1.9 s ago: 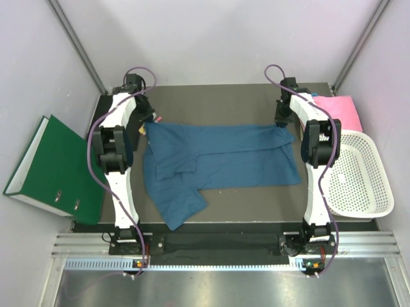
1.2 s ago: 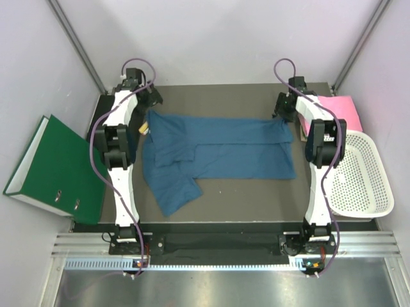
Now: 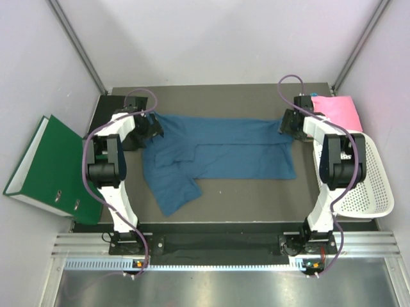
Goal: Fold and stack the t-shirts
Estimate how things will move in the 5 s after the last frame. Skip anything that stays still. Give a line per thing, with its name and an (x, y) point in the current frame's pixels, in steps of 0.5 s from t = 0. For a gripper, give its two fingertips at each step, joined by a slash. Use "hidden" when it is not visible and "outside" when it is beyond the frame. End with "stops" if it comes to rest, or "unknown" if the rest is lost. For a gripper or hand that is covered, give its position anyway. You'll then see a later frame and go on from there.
robot's left gripper: (146, 146)/(163, 137) (149, 134)/(164, 124) (159, 126)/(159, 126) (158, 118)/(158, 118) (158, 117)/(158, 117) (158, 117)/(158, 117) (158, 117)/(158, 117) (157, 113)/(157, 113) (155, 98)/(155, 98) (155, 101)/(155, 101) (156, 103)/(156, 103)
robot's right gripper: (282, 133)/(295, 138) (284, 131)/(289, 132) (285, 127)/(286, 128) (285, 129)/(291, 130) (288, 134)/(295, 136) (287, 139)/(292, 141) (289, 140)/(289, 140) (291, 127)/(291, 127) (289, 130)/(293, 132) (285, 134)/(289, 136) (277, 138)/(283, 145)

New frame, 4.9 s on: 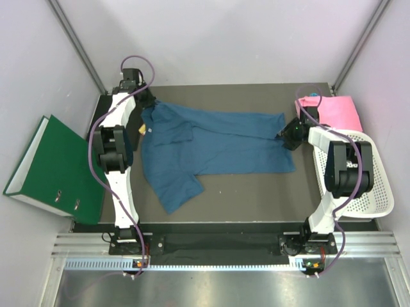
robot's left gripper: (156, 103)/(156, 103) (156, 103)/(156, 103) (156, 105)/(156, 105) (155, 105)/(155, 105) (154, 102)/(154, 102) (153, 102)/(153, 102) (153, 101)/(153, 101) (144, 110)/(159, 100) (146, 148)/(162, 137) (148, 183)/(165, 171) (152, 198)/(166, 190)
robot's right gripper: (277, 137)/(283, 145) (276, 135)/(281, 142) (276, 129)/(280, 135) (279, 130)/(279, 130) (278, 104)/(278, 104) (273, 119)/(273, 119) (272, 117)/(277, 122) (279, 118)/(294, 130) (287, 151)/(303, 161) (286, 166)/(298, 173) (287, 163)/(288, 163)

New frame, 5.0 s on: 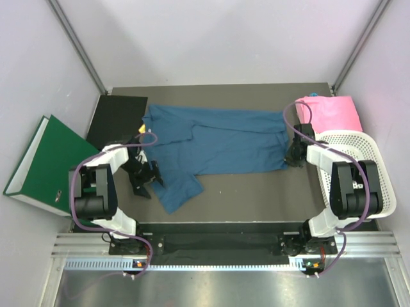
blue t-shirt: (207, 148) (206, 147) (206, 147) (207, 144) (208, 138) (210, 132) (211, 129) stops
robot's left gripper: (151, 197)/(166, 188) (163, 213)/(176, 206) (170, 211)/(170, 211) (167, 186)/(167, 186) (161, 157)/(161, 157) (161, 127)/(161, 127) (161, 110)/(161, 110) (161, 102)/(161, 102) (165, 96)/(165, 96) (156, 108)/(170, 96) (159, 130)/(172, 116)
robot's right gripper: (287, 163)/(288, 163) (287, 153)/(287, 153) (286, 153)/(287, 153) (288, 149)/(288, 149) (285, 135)/(285, 135) (282, 133)/(282, 134) (284, 128)/(284, 128) (281, 126)/(282, 127) (273, 117)/(286, 128) (277, 117)/(292, 128) (282, 123)/(299, 132)

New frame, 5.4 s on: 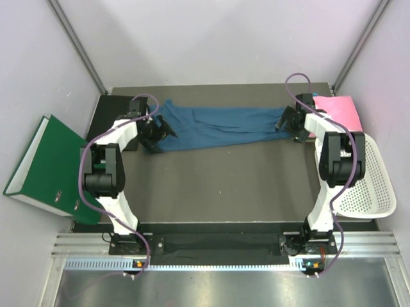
blue t-shirt: (211, 126) (211, 127) (213, 134) (221, 146) (222, 147) (223, 147) (222, 152) (221, 157) (222, 158) (222, 149) (222, 146)
robot's left gripper: (163, 151)/(177, 137) (160, 152)/(174, 139) (161, 143)/(177, 132) (171, 132)/(187, 122) (169, 127)/(185, 117) (164, 151)/(180, 140) (160, 160)/(176, 147) (166, 151)/(182, 139) (179, 136)/(189, 129) (190, 121)/(190, 121) (174, 133)/(188, 123)
robot's right gripper: (277, 131)/(293, 140) (278, 135)/(279, 135) (272, 162)/(273, 162) (249, 186)/(269, 191) (249, 148)/(272, 149) (266, 156)/(283, 155) (268, 167)/(271, 167) (259, 185)/(261, 185) (243, 178)/(260, 178) (252, 160)/(271, 161) (254, 159)/(275, 160)

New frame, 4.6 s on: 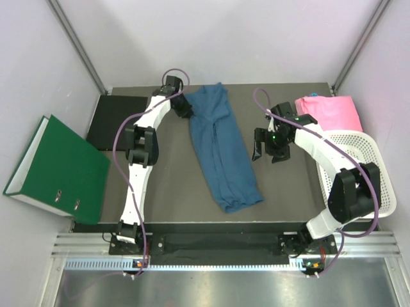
blue t-shirt: (222, 146) (222, 146) (222, 146) (222, 146) (215, 152) (206, 160) (205, 161) (205, 161) (205, 161) (210, 153) (213, 149)
robot's left gripper: (192, 116)/(194, 115) (170, 142)/(185, 131) (199, 198)/(209, 193) (219, 206)/(229, 202) (209, 210)/(209, 210) (178, 214)/(194, 213) (160, 181)/(183, 177) (154, 171)/(177, 167) (155, 170)/(177, 167) (156, 170)/(178, 167) (159, 170)/(181, 168)
robot's right gripper: (254, 159)/(272, 161) (254, 158)/(276, 160) (260, 154)/(280, 157) (264, 155)/(284, 160) (262, 155)/(282, 160) (249, 161)/(269, 163) (231, 141)/(249, 145) (222, 117)/(238, 121) (226, 112)/(233, 115) (230, 107)/(231, 107) (239, 103)/(255, 111)

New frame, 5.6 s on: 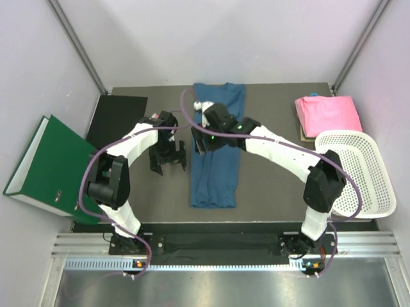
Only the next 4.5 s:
robot's left gripper: (163, 174)/(184, 170) (151, 176)/(171, 168) (157, 183)/(174, 174) (158, 185)/(174, 177) (156, 185)/(173, 178) stops
robot's right gripper: (197, 150)/(211, 144) (207, 178)/(208, 178) (199, 186)/(200, 185) (194, 188)/(194, 188) (200, 191)/(200, 191) (214, 191)/(214, 191) (218, 185)/(218, 185) (210, 192)/(210, 192) (211, 200)/(211, 200) (227, 197)/(227, 197)

